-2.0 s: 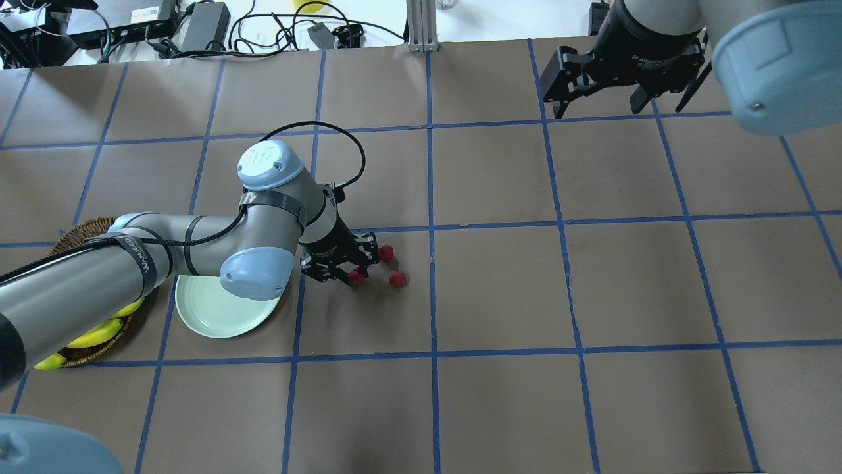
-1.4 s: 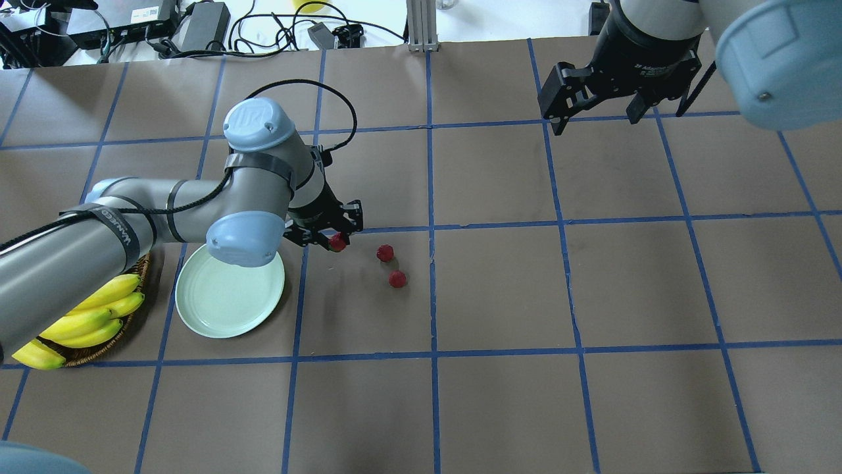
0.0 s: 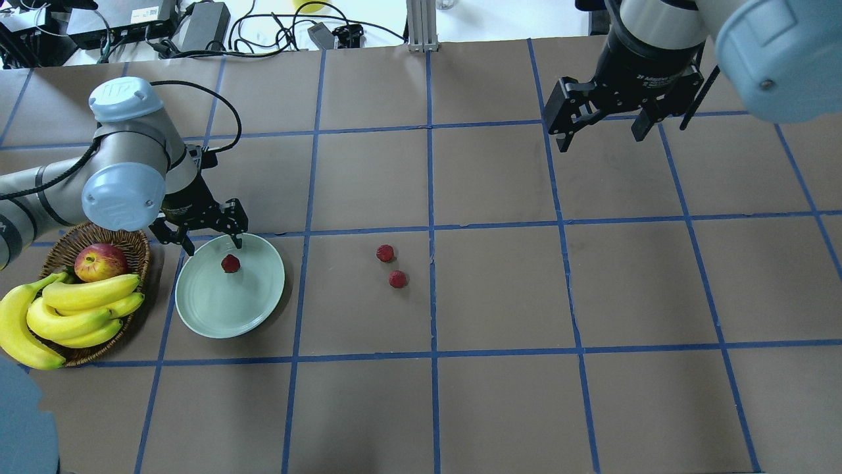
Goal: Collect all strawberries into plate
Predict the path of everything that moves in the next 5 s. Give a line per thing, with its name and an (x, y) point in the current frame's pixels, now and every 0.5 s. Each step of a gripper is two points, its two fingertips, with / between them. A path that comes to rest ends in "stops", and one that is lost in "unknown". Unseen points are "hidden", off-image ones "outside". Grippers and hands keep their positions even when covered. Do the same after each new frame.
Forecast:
red strawberry: (230, 263) (218, 269) (205, 267) stops
red strawberry: (385, 253) (385, 253) (385, 253) (385, 253) (385, 253) (385, 247) (356, 237) (289, 221) (219, 244) (208, 295) (207, 315)
robot's left gripper: (204, 256)/(232, 251) (216, 229)/(263, 216) (298, 216)/(339, 191) (352, 234)/(389, 207) (365, 252)/(399, 230) (377, 257)/(392, 247) (376, 241)/(390, 233) (310, 219)/(326, 213) (223, 234)/(240, 231) (209, 261)/(240, 253) (249, 244)/(295, 225)
robot's right gripper: (564, 146)/(633, 136) (584, 124)/(655, 119) (561, 101)/(632, 96) (548, 122)/(617, 116) (550, 140)/(619, 134) (553, 142)/(623, 136) (557, 144)/(627, 137) (560, 145)/(631, 138) (563, 155)/(635, 147) (562, 161)/(635, 154) (564, 139)/(635, 133)

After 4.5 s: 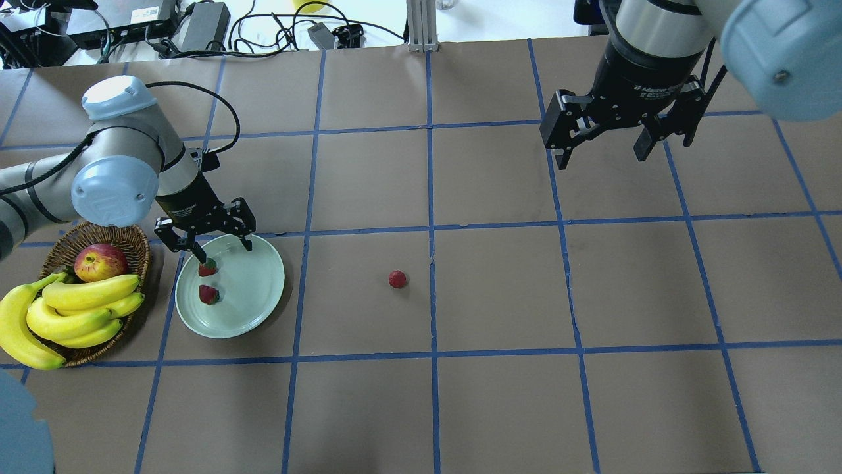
red strawberry: (208, 294) (207, 314) stops
red strawberry: (397, 279) (397, 279) (397, 279) (398, 279) (401, 277) (399, 268) (342, 238) (261, 223) (256, 236) (252, 248) (251, 250)
robot's left gripper: (210, 261)/(237, 254) (243, 245)/(290, 227) (336, 238)/(377, 212) (372, 264)/(410, 240) (381, 279)/(415, 259) (395, 274)/(408, 267) (344, 224)/(359, 217) (253, 223)/(269, 219) (223, 261)/(242, 257) (189, 220)/(242, 210) (174, 166)/(237, 157)
robot's right gripper: (563, 162)/(635, 155) (563, 139)/(634, 133) stops

